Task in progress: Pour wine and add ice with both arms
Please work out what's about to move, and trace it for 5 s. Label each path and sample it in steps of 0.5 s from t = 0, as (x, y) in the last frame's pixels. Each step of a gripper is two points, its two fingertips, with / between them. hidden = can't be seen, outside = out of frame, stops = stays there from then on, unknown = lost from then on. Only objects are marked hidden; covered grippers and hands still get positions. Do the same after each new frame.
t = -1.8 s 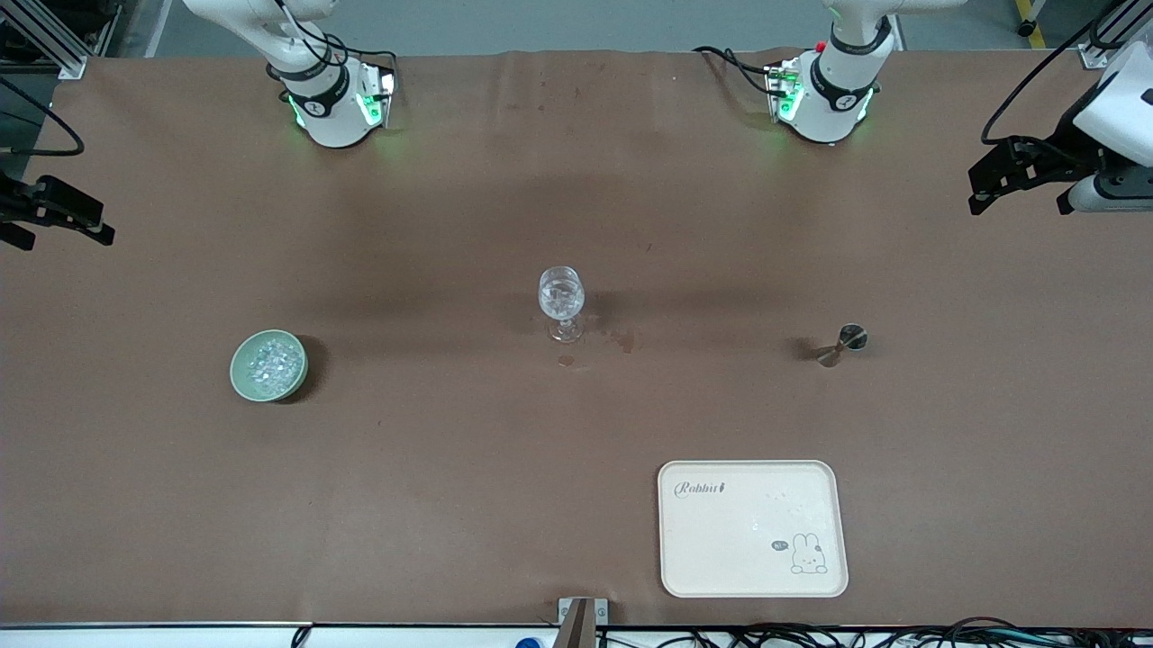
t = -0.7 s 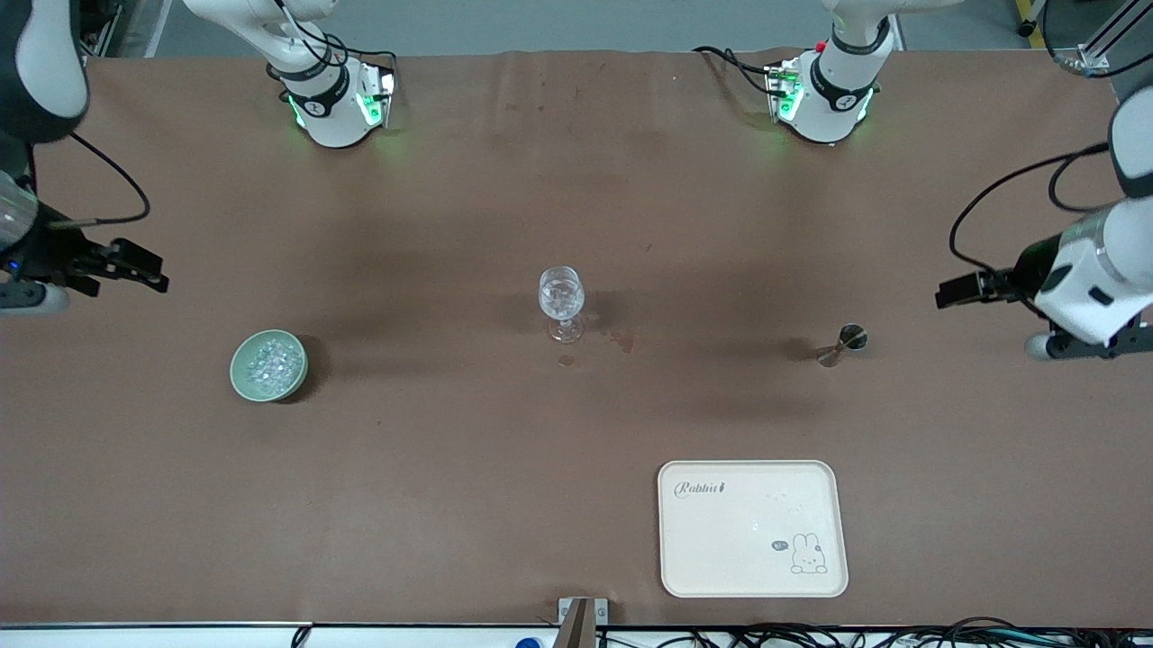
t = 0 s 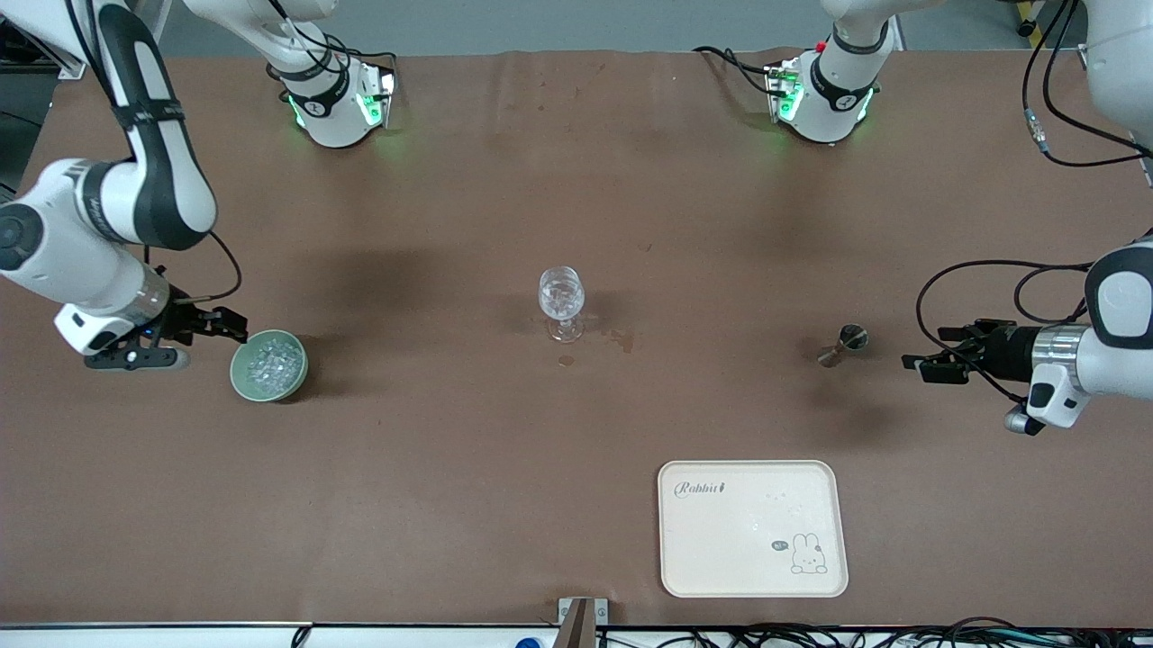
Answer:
metal jigger: (843, 344) (843, 344) (843, 344) (843, 344) (842, 345) (840, 347) (834, 350) (801, 355) (745, 357) (676, 339) (623, 309)
robot's left gripper: (905, 360)/(938, 335) (889, 371)/(905, 338) (853, 373)/(860, 338) (837, 373)/(842, 337) (829, 364)/(833, 335) (828, 355)/(830, 343) (825, 358)/(825, 348) (796, 365)/(797, 354) (734, 372)/(736, 360) (669, 355)/(671, 341) (627, 320)/(630, 307)
robot's right gripper: (188, 339)/(240, 337) (212, 355)/(258, 353) (231, 363)/(270, 363) (242, 367)/(280, 367) (252, 368)/(280, 368) (264, 363)/(275, 363) (221, 364)/(233, 364) (102, 348)/(118, 349) (52, 230)/(70, 231) (46, 219)/(65, 219) (70, 232)/(88, 232)

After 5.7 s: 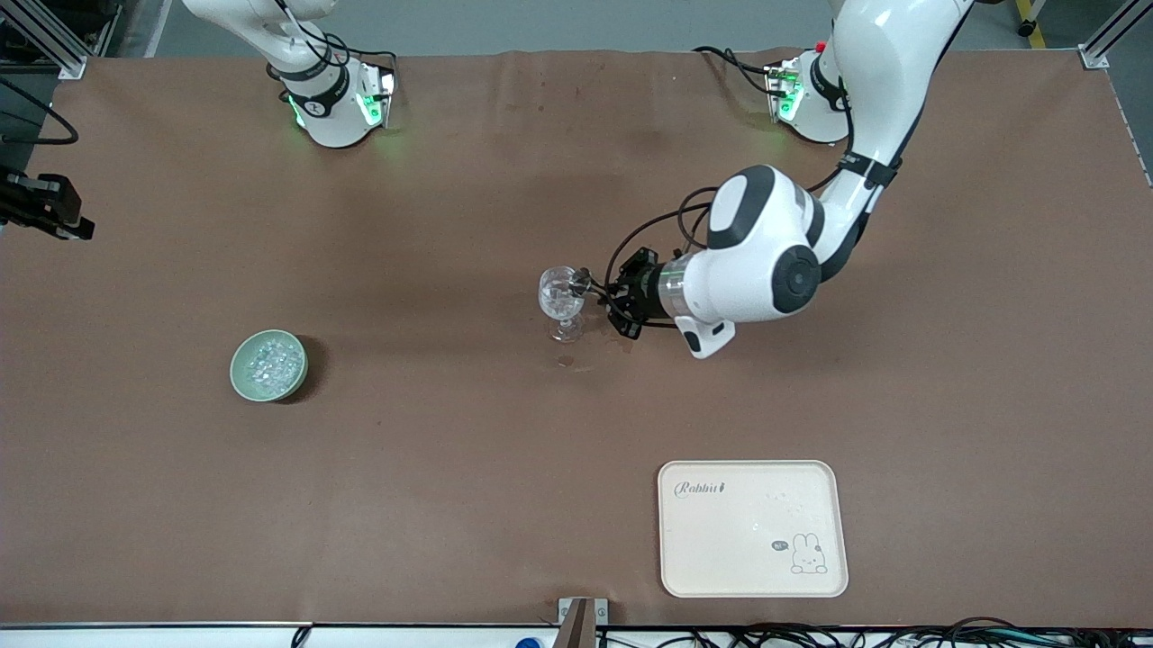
metal jigger: (582, 284) (573, 280) (573, 283) (582, 293) (651, 358) (720, 424) (783, 482) (795, 492) (787, 496) stops
robot's left gripper: (602, 301)/(605, 289) (595, 291)/(598, 279) (596, 295)/(599, 283) (593, 296)/(595, 284) (598, 316)/(599, 302) (681, 414)/(679, 400) (775, 493)/(770, 479) (790, 507)/(785, 495) (778, 509)/(773, 498) stops
robot's right gripper: (72, 232)/(90, 232) (72, 232)/(90, 232) (71, 233)/(90, 233) (71, 235)/(90, 235) (72, 235)/(91, 235) (78, 238)/(97, 237) (226, 260)/(244, 259) (456, 259)/(472, 260) (537, 270)/(551, 270) (547, 278)/(560, 279) (548, 281)/(570, 281)

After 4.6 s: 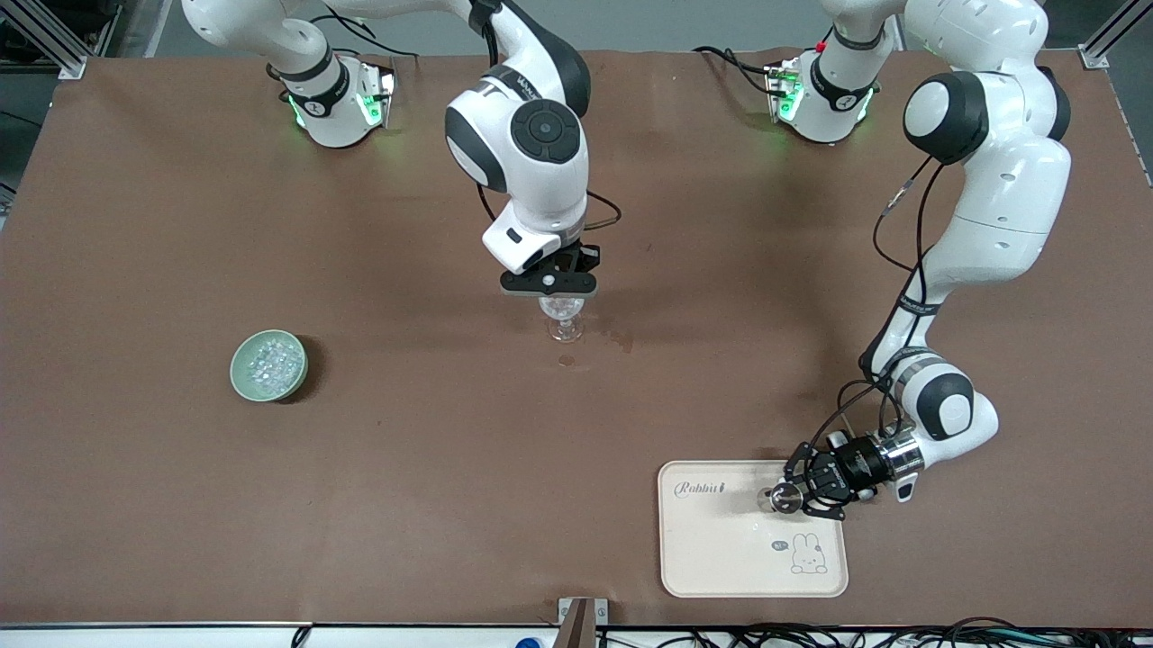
robot's left gripper: (772, 509)/(767, 497) (770, 509)/(765, 498) (773, 510)/(768, 499) (776, 513)/(768, 496) (787, 520)/(772, 492) (830, 522)/(812, 470) (876, 495)/(881, 446) (875, 447)/(924, 419) (931, 380)/(1010, 374) (939, 284)/(1021, 278) (961, 214)/(1041, 205)
robot's right gripper: (548, 280)/(561, 280) (544, 280)/(575, 280) (489, 305)/(531, 310) (293, 336)/(345, 348) (194, 308)/(244, 323) (111, 282)/(165, 292) (25, 236)/(89, 246) outside/(56, 186) outside/(70, 192) (11, 218)/(86, 225) (28, 225)/(103, 229)

